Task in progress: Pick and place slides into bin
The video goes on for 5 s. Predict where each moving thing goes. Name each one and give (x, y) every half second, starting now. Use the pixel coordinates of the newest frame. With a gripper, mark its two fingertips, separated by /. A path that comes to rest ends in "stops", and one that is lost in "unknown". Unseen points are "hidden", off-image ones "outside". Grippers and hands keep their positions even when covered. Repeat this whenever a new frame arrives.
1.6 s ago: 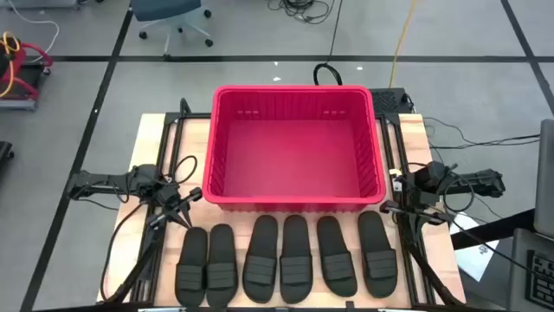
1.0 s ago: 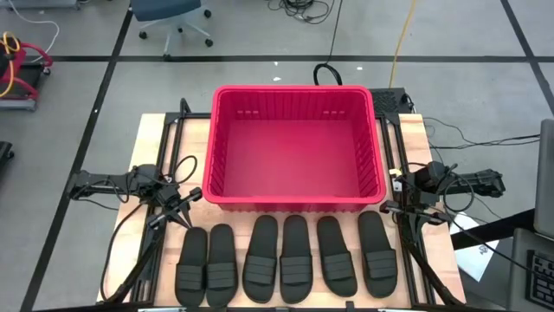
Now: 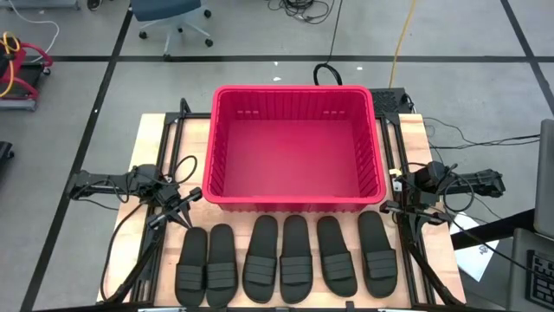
robot's left gripper: (191, 229)/(189, 230) (191, 229)/(189, 230) (191, 229)/(189, 230) (199, 222)/(197, 223) (183, 219)/(182, 220) (180, 213)/(179, 214) (177, 225)/(175, 227) (180, 225)/(179, 226) (182, 225)/(181, 226) stops
robot's right gripper: (411, 243)/(411, 243) (410, 242)/(410, 242) (405, 240)/(405, 240) (403, 239)/(403, 239) (403, 239)/(403, 239) (406, 238)/(406, 238) (429, 233)/(429, 233) (432, 216)/(432, 216) (411, 209)/(411, 209) (380, 180)/(380, 180) (375, 185)/(375, 185)

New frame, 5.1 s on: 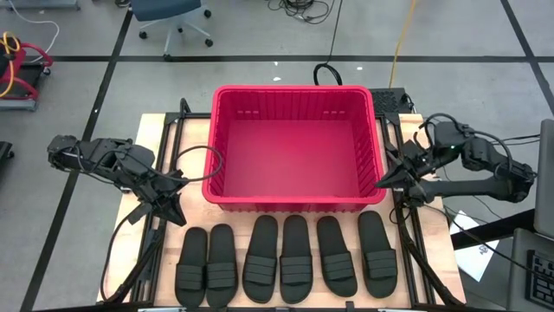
robot's left gripper: (185, 224)/(184, 225) (186, 224)/(185, 225) (183, 228)/(183, 229) (192, 230)/(192, 231) (189, 233)/(190, 236) (185, 241)/(184, 248) (187, 257)/(186, 264) (186, 264)/(185, 270) (187, 266)/(185, 272) (188, 274)/(187, 280) (185, 281)/(185, 281)

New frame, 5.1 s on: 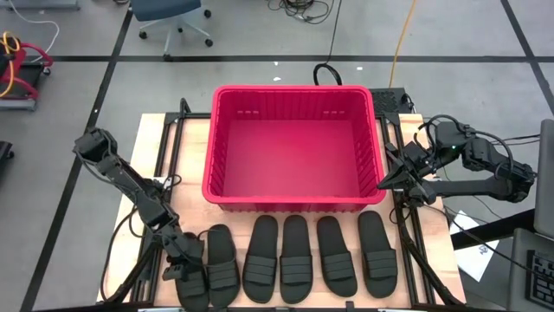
black slide sandal: (191, 273) (185, 267) (179, 262) (177, 233) (198, 186) (221, 165) (236, 152) (240, 152) (244, 150) stops
robot's left gripper: (185, 281)/(185, 281) (183, 285)/(183, 285) (170, 289)/(170, 289) (174, 240)/(174, 240) (197, 195)/(197, 195) (224, 159)/(224, 159) (231, 160)/(231, 160) (235, 160)/(235, 160) (242, 156)/(242, 156) (242, 154)/(242, 154) (242, 151)/(242, 155)

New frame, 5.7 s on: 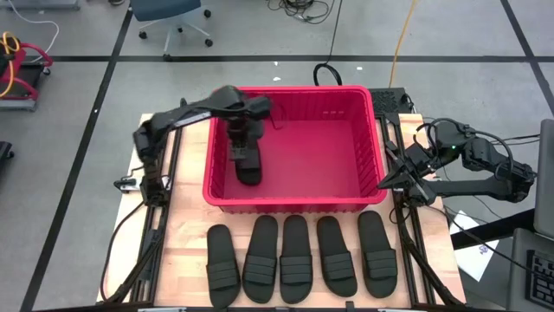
robot's left gripper: (238, 144)/(238, 151) (226, 154)/(227, 162) (221, 193)/(222, 202) (213, 230)/(213, 239) (213, 261)/(214, 270) (214, 264)/(214, 272) (216, 268)/(217, 275) (222, 267)/(222, 275) (220, 271)/(220, 278) (222, 270)/(222, 278) (223, 280)/(223, 284)

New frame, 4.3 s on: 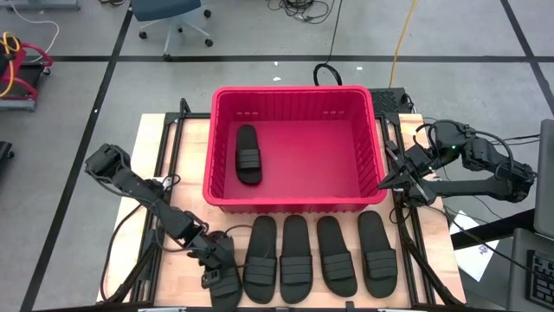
black slide sandal: (223, 272) (223, 273) (221, 275) (220, 268) (220, 226) (221, 184) (237, 150) (255, 145) (269, 143) (272, 146) (275, 146)
robot's left gripper: (221, 271)/(222, 278) (222, 276)/(222, 284) (224, 285)/(224, 286) (218, 288)/(218, 288) (214, 252)/(214, 252) (209, 187)/(209, 187) (236, 147)/(236, 147) (261, 139)/(261, 139) (266, 151)/(266, 151) (274, 153)/(274, 153) (273, 152)/(273, 152)

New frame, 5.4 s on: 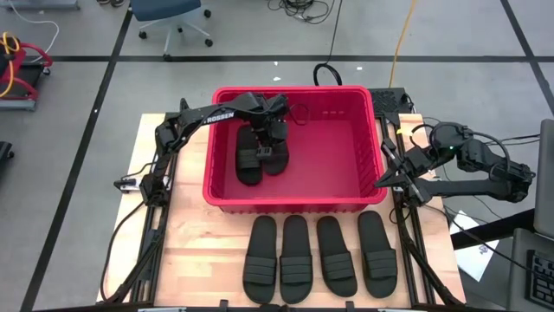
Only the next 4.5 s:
robot's left gripper: (272, 151)/(272, 151) (273, 149)/(273, 150) (274, 147)/(274, 152) (275, 137)/(275, 143) (268, 130)/(269, 137) (263, 138)/(263, 146) (254, 140)/(255, 148) (248, 138)/(249, 146) stops
robot's right gripper: (375, 186)/(375, 186) (375, 186)/(375, 186) (375, 186)/(375, 186) (375, 185)/(375, 185) (371, 180)/(371, 180) (381, 196)/(381, 196) (385, 195)/(385, 195) (398, 220)/(398, 220) (391, 239)/(390, 239) (398, 255)/(397, 249)

